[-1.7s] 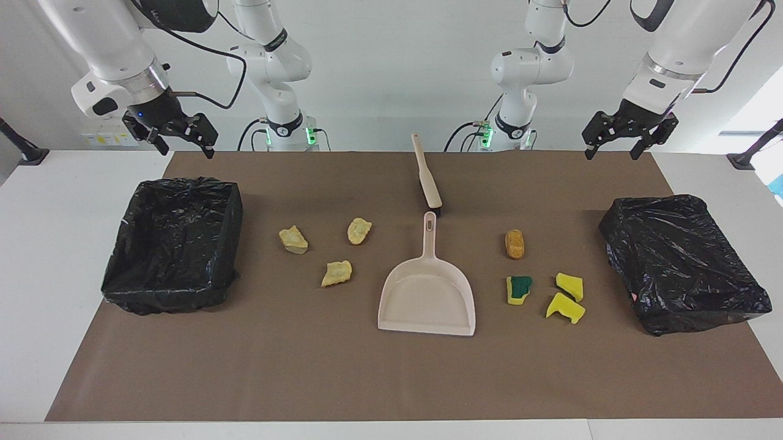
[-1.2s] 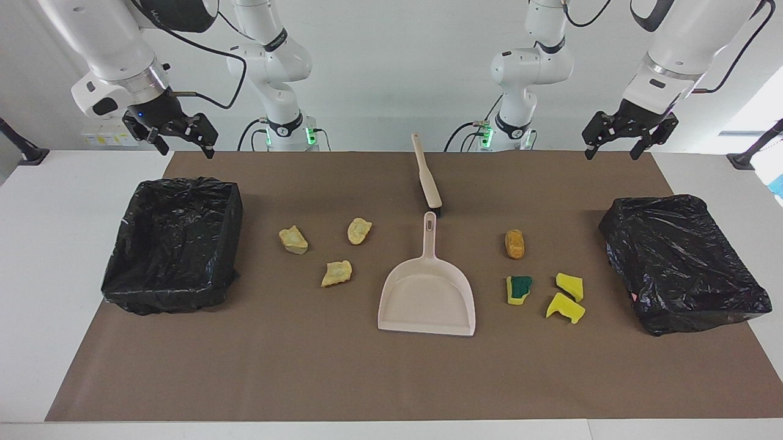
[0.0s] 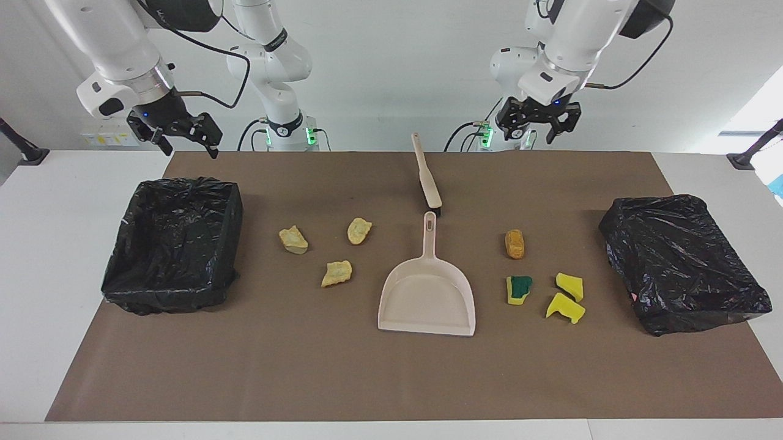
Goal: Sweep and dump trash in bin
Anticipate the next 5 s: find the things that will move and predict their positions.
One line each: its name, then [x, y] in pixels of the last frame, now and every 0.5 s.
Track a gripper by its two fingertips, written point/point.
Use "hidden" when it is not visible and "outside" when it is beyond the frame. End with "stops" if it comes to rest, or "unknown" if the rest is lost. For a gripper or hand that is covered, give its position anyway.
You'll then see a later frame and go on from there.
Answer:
beige hand brush: [427, 177] [427, 177] [427, 177] [427, 177] [428, 178] [438, 180] [493, 193] [574, 220] [604, 237] [613, 248] [618, 255]
robot's left gripper: [507, 138]/[546, 141] [436, 144]/[468, 144] [409, 152]/[437, 149] [407, 159]/[434, 156] [413, 160]/[430, 158] [423, 156]/[430, 155] [478, 162]/[486, 163] [564, 184]/[574, 185] [606, 215]/[617, 217] stops
robot's right gripper: [171, 153]/[214, 155] [178, 164]/[221, 165] [226, 203]/[268, 199] [251, 217]/[291, 213] [254, 217]/[293, 212] [271, 214]/[310, 211] [300, 223]/[338, 222] [369, 224]/[405, 226] [406, 235]/[440, 237] [414, 239]/[434, 240] [418, 239]/[429, 239]

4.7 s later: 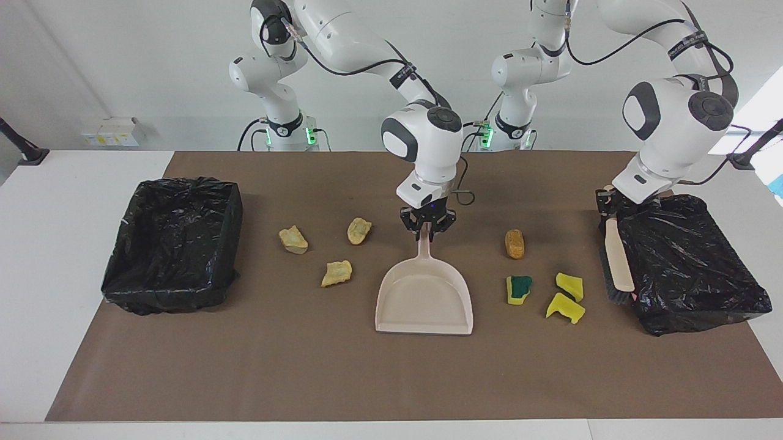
beige dustpan: [423, 291] [429, 291] [436, 286] [428, 274] [420, 267] [423, 261] stops
beige hand brush: [615, 252] [619, 257] [606, 259] [568, 255] [541, 245] [573, 269] [545, 267] [498, 248] [473, 225] [518, 211] [530, 206]
green and yellow sponge piece: [519, 288] [519, 288] [519, 288] [519, 288] [507, 282] [505, 281] [503, 279] [465, 264] [428, 247] [422, 244] [422, 244]
yellow sponge wedge: [570, 286] [570, 286] [570, 286] [552, 283] [518, 269] [516, 267] [512, 266] [474, 253] [441, 238] stops
notched yellow sponge piece: [565, 308] [565, 308] [565, 308] [561, 309] [548, 311] [546, 312] [528, 303] [483, 284] [452, 263] [447, 259] [447, 259]
robot's left gripper: [605, 220]/[616, 221] [604, 226]/[614, 226] [584, 236]/[593, 234] [554, 232]/[563, 231] [529, 215]/[538, 216] [564, 236]/[573, 236] [535, 242]/[544, 243] [485, 222]/[494, 223] [458, 196]/[467, 198] [504, 178]/[512, 178] [511, 182]/[518, 179]
robot's right gripper: [417, 240]/[430, 240] [418, 238]/[429, 238] [411, 232]/[423, 230] [384, 233]/[392, 227] [371, 245]/[375, 236] [375, 252]/[377, 243] stops

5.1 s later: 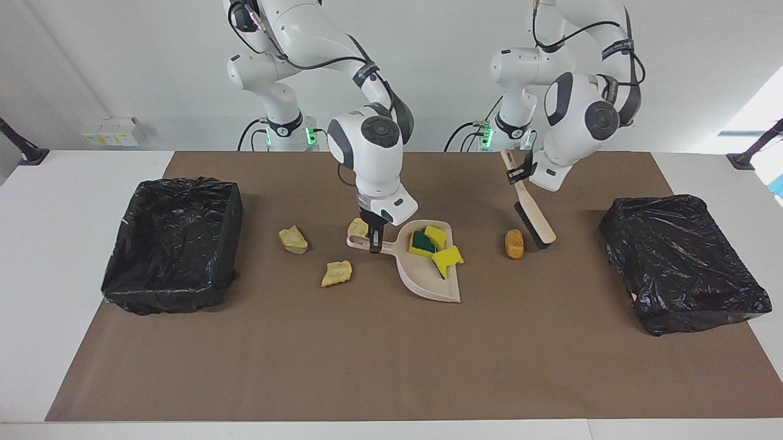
beige dustpan: [423, 258] [423, 258] [423, 259] [424, 259] [426, 258] [391, 256] [313, 256] [221, 249] [176, 237] [141, 224] [127, 217]
beige hand brush: [530, 205] [498, 211] [456, 209] [472, 211] [527, 227] [550, 231] [515, 222] [448, 203] [439, 200] stops
green and yellow sponge piece: [422, 244] [422, 244] [417, 244] [416, 244] [418, 243] [385, 238] [310, 236] [223, 230] [179, 219] [146, 207] [142, 205]
yellow sponge wedge: [436, 236] [436, 236] [433, 236] [436, 237] [438, 236] [408, 230] [335, 228] [247, 223] [204, 214] [172, 207] [169, 208]
notched yellow sponge piece: [447, 259] [447, 259] [435, 263] [433, 264] [436, 263] [402, 260] [324, 262] [231, 258] [186, 247] [151, 237] [145, 236]
orange-brown nugget: [515, 243] [491, 246] [460, 249] [455, 249] [456, 248] [426, 245] [350, 244] [261, 240] [234, 236] [267, 259] [295, 280]
robot's left gripper: [503, 183]/[510, 181] [468, 187]/[476, 186] [442, 183]/[450, 184] [484, 184]/[493, 184] [517, 198]/[525, 199] [540, 202]/[549, 202] [500, 193]/[509, 193] [437, 175]/[445, 175] [428, 175]/[436, 174] stops
robot's right gripper: [374, 252]/[374, 243] [374, 252]/[374, 243] [372, 257]/[372, 248] [372, 258]/[373, 249] [373, 257]/[374, 248] [330, 250]/[333, 240] [242, 251]/[247, 240] [149, 239]/[155, 229] [67, 210]/[74, 199] [48, 197]/[54, 185] [60, 177]/[69, 166]

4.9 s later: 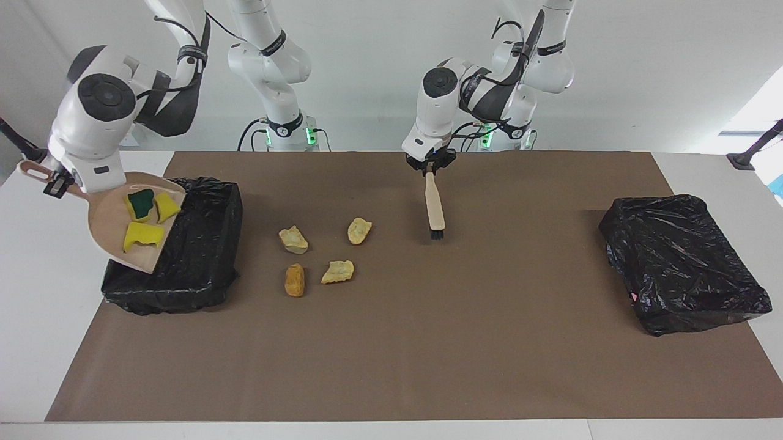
beige dustpan: [127, 218] [122, 211] [166, 203] [238, 225] [297, 240] [322, 252] [336, 261] [370, 273] [432, 301] [443, 308] [443, 308]
green and yellow sponge piece: [139, 204] [159, 213] hidden [175, 236] stops
yellow sponge wedge: [166, 207] [186, 219] hidden [172, 218] stops
notched yellow sponge piece: [143, 235] [160, 248] [154, 255] stops
robot's left gripper: [424, 175]/[432, 174] [423, 176]/[431, 175] [422, 178]/[430, 177] [422, 178]/[430, 177] [421, 181]/[428, 180] [414, 183]/[440, 180] [451, 201]/[482, 197] [526, 231]/[559, 227] [554, 250]/[588, 246] [549, 249]/[583, 246] [503, 252]/[540, 253]
robot's right gripper: [61, 180]/[69, 169] [54, 161]/[64, 151] [102, 159]/[113, 151] [186, 180]/[197, 172] [287, 180]/[300, 176] [306, 198]/[319, 196] [330, 213]/[342, 211] [394, 230]/[405, 229] [430, 252]/[442, 252] [422, 247]/[457, 246] [416, 207]/[451, 205]

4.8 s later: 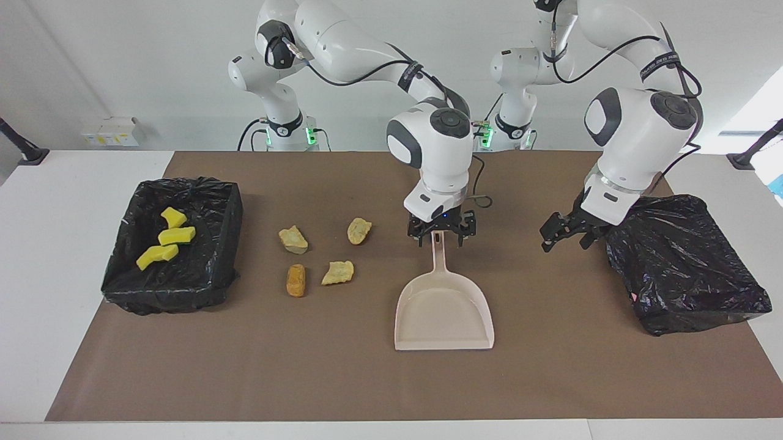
beige dustpan: [443, 308] [443, 308] [443, 308] [444, 309] [454, 314] [470, 316] [518, 297] [509, 267] [472, 250] [467, 251] [465, 251]
beige hand brush: hidden [431, 202] [431, 202] [430, 202] [429, 202] [424, 201] [388, 196] [306, 205] [279, 222] [288, 231] [282, 242]
robot's left gripper: [529, 248]/[565, 248] [461, 256]/[498, 260] [427, 252]/[462, 257] [422, 247]/[454, 250] [432, 249]/[443, 251] [482, 256]/[494, 260] [558, 239]/[569, 247] [562, 229]/[569, 238] [526, 221]/[531, 230] [516, 220]/[522, 229] [513, 218]/[519, 227]
robot's right gripper: [418, 227]/[454, 225] [415, 188]/[448, 185] [408, 179]/[438, 176] [407, 177]/[433, 175] [411, 178]/[432, 176] [416, 176]/[424, 176] [378, 164]/[386, 165] [312, 170]/[320, 174] [285, 191]/[294, 194] [291, 208]/[300, 208] [279, 214]/[288, 213]

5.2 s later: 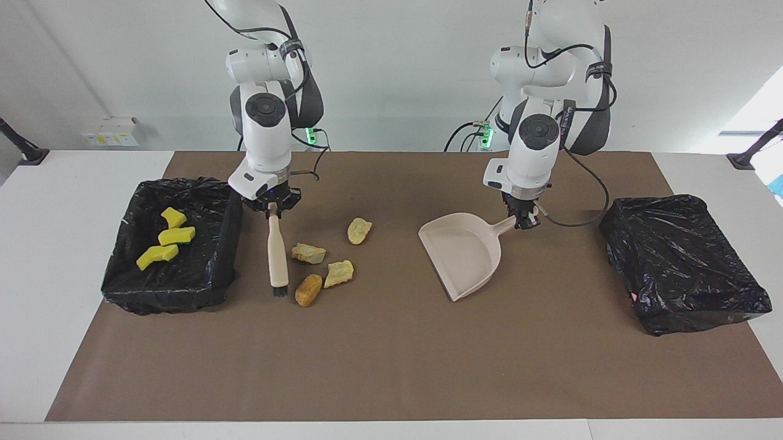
beige dustpan: [464, 251] [464, 251] [462, 252] [462, 252] [462, 251] [461, 244] [459, 235] stops
beige hand brush: [276, 249] [279, 263] [337, 254] [405, 240] [433, 223] [388, 208] [357, 202] [355, 199] [394, 179] [414, 159] [418, 163]
orange-brown nugget: [308, 290] [308, 290] [356, 273] [431, 262] [481, 258] [473, 252] [469, 245] stops
pale yellow angular scrap: [308, 253] [307, 254] [351, 240] [385, 219] stops
pale yellow oval scrap: [358, 230] [358, 230] [371, 225] [409, 221] [418, 211] [418, 206] [418, 196] stops
pale yellow ridged scrap: [339, 273] [339, 273] [364, 256] [428, 241] [455, 235] [455, 230] [454, 221] stops
robot's right gripper: [269, 216]/[279, 216] [270, 233]/[279, 232] [325, 225]/[334, 223] [393, 212]/[401, 210] [423, 191]/[431, 188] [375, 174]/[384, 173] [355, 169]/[364, 170] [354, 167]/[363, 167] [384, 149]/[392, 147] [393, 131]/[400, 127] [391, 147]/[398, 143]

